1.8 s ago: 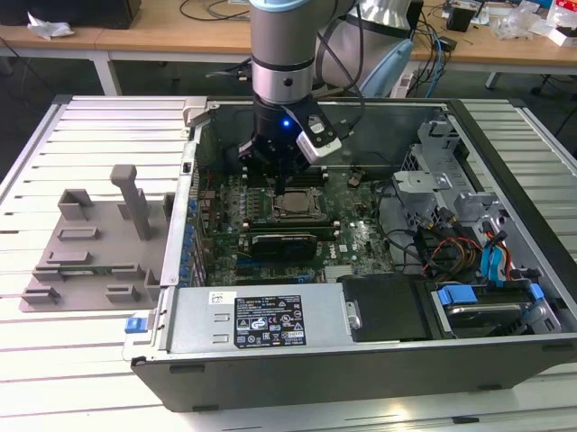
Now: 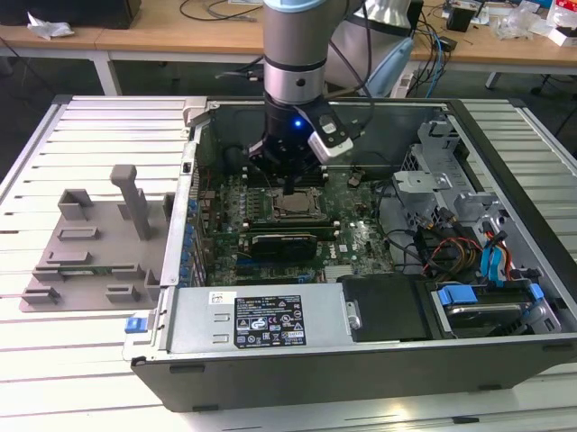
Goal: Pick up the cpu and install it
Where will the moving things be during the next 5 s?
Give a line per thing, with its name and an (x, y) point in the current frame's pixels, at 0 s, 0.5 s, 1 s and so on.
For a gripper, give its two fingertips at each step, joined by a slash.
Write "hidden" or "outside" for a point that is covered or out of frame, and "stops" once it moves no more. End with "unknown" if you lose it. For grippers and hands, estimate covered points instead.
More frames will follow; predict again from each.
gripper: (289, 193)/(289, 193) (300, 193)/(300, 193) (304, 192)/(304, 192) (305, 188)/(305, 188) (305, 187)/(304, 187) (304, 187)/(304, 187) (304, 187)/(304, 187) (304, 186)/(304, 186) (304, 185)/(304, 185) (304, 182)/(304, 182) (305, 177)/(305, 178)

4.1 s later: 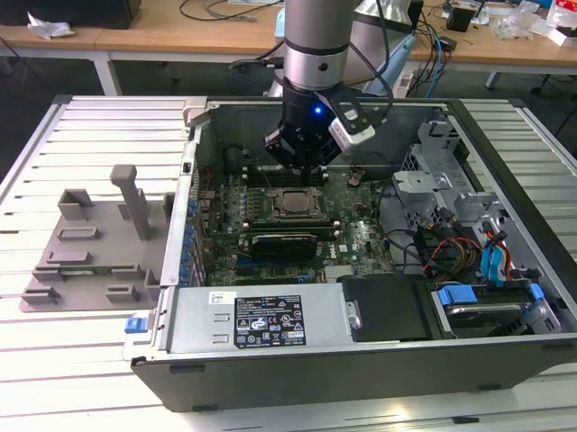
gripper: (304, 184)/(304, 184) (304, 182)/(304, 182) (305, 176)/(305, 177) (305, 176)/(305, 176) (299, 175)/(299, 175) (295, 175)/(295, 175) (291, 175)/(291, 175) (286, 174)/(286, 174) (280, 174)/(280, 174) (272, 173)/(272, 173) (264, 172)/(263, 172)

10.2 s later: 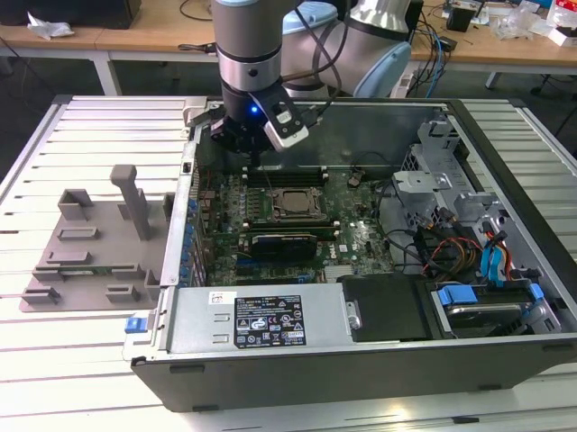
metal CPU socket lever: (267, 176) (268, 176) (269, 175) (269, 175) (270, 175) (270, 175) (273, 176) (278, 177) (283, 178) (287, 179) (290, 180)
gripper: (257, 165)/(256, 165) (260, 165)/(260, 165) (262, 165)/(262, 165) (263, 165)/(263, 165) (263, 165)/(263, 165) (265, 165)/(264, 165) (268, 165)/(267, 165) (272, 165)/(272, 165) (278, 165)/(278, 165) (282, 165)/(282, 165) (285, 165)/(285, 165)

